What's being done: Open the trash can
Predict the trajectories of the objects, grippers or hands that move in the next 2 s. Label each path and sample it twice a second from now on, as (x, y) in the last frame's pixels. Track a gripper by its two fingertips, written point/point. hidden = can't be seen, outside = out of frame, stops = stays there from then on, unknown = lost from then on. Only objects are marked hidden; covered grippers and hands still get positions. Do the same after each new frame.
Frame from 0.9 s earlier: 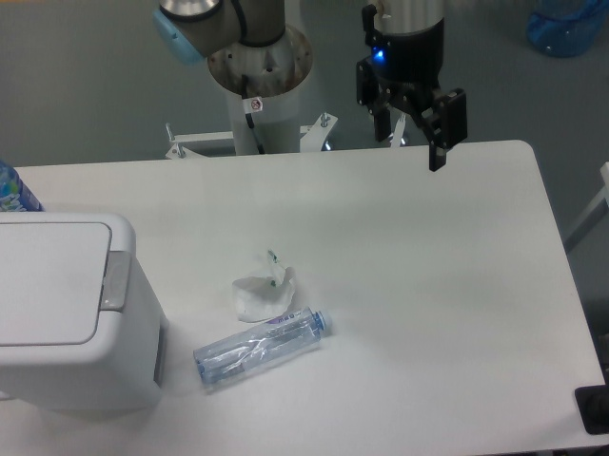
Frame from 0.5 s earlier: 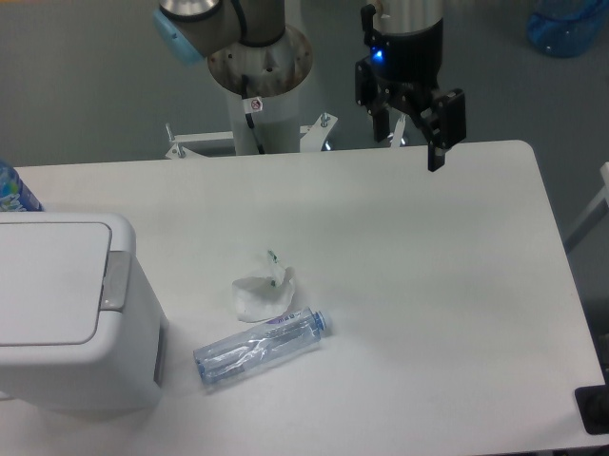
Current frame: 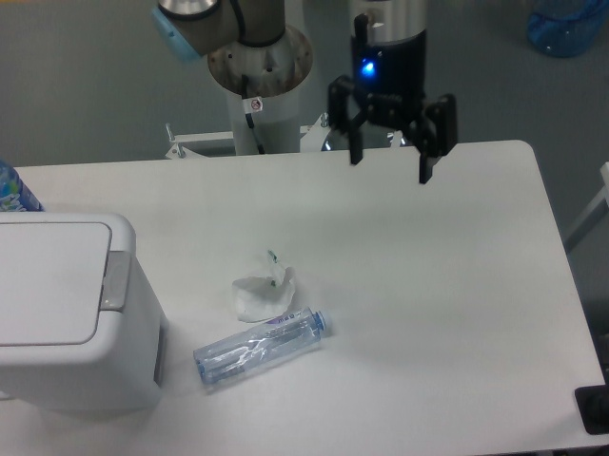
gripper: (430, 174)/(366, 158) (351, 235)/(276, 235) (258, 266)/(182, 262) (210, 287)/(135, 279) (201, 291)/(128, 282)

